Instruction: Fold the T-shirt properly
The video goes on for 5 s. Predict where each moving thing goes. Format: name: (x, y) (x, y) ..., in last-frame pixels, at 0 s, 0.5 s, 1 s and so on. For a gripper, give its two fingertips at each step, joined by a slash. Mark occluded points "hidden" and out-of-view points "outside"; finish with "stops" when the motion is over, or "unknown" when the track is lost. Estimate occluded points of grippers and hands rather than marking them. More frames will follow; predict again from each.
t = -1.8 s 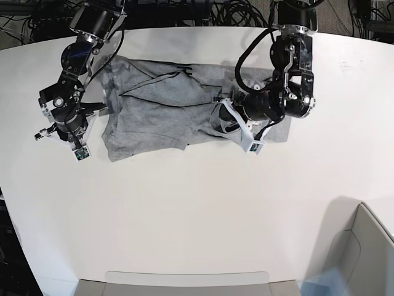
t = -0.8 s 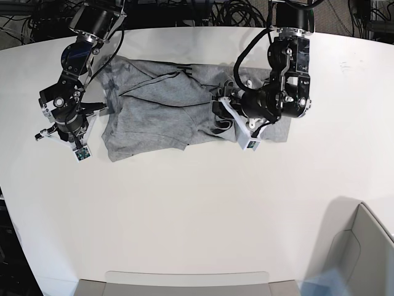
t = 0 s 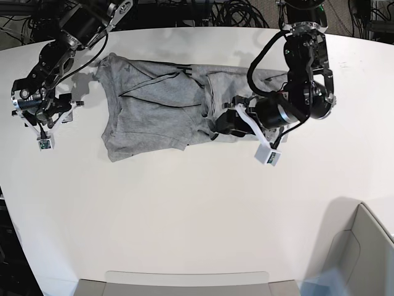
grey T-shirt with black lettering: (188, 106) (188, 106) (188, 106) (189, 106) (177, 107) (163, 112) (179, 116) (195, 111) (198, 108) stops
robot's left gripper: (227, 125)/(215, 120) (227, 119)/(215, 114) (227, 115)/(215, 110) (227, 111)/(215, 107) (230, 108)/(218, 103) (254, 117)/(242, 114) (263, 116)/(251, 113) (267, 117)/(255, 114) (278, 113)/(265, 109) (289, 115)/(277, 112) (201, 111)/(200, 111)
robot's right gripper: (64, 118)/(47, 119) (86, 113)/(70, 114) (109, 111)/(96, 112) (139, 111)/(127, 113) (147, 105)/(145, 105) (101, 126)/(99, 127) (160, 131)/(157, 132) (200, 115)/(197, 116) (234, 106)/(218, 114) (199, 159)/(181, 163) (103, 157)/(88, 157)

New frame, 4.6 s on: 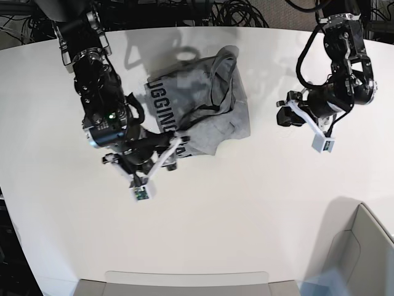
grey T-shirt with black lettering: (199, 106) (201, 107) (203, 108) (204, 109) (204, 109) (211, 119) (215, 131) (215, 139) (216, 140) (216, 145) (215, 149)
robot's left gripper: (282, 117)/(272, 114) (190, 104)/(189, 104) (200, 103)/(200, 103) (257, 139)/(256, 139) (214, 95)/(213, 95) (221, 80)/(220, 80) (244, 139)/(244, 139) (240, 159)/(240, 159) (209, 87)/(209, 86) (255, 120)/(255, 119) (263, 139)/(253, 135)
robot's right gripper: (173, 166)/(156, 168) (100, 151)/(85, 152) (99, 139)/(84, 140) (98, 133)/(83, 134) (122, 169)/(122, 169) (158, 153)/(158, 153) (189, 98)/(189, 98) (153, 125)/(153, 125) (142, 134)/(142, 134) (176, 104)/(175, 104) (149, 95)/(142, 100)

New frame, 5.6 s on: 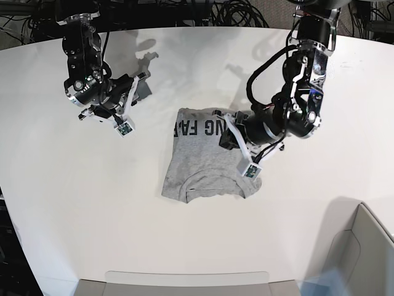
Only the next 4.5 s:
grey T-shirt with black lettering: (214, 155) (214, 155) (257, 166) (314, 169) (317, 167) (320, 166) stops
robot's left gripper: (222, 137)/(222, 137) (219, 136)/(219, 136) (276, 133)/(276, 133) (323, 129)/(322, 129) (336, 154)/(336, 154) (334, 142)/(334, 142) (328, 75)/(327, 75) (321, 17)/(321, 17) outside outside
robot's right gripper: (130, 103)/(119, 109) (123, 100)/(111, 106) (124, 99)/(111, 105) (123, 101)/(111, 107) (125, 123)/(112, 130) (122, 115)/(122, 115) (103, 70)/(102, 70) (124, 3)/(124, 3) outside outside

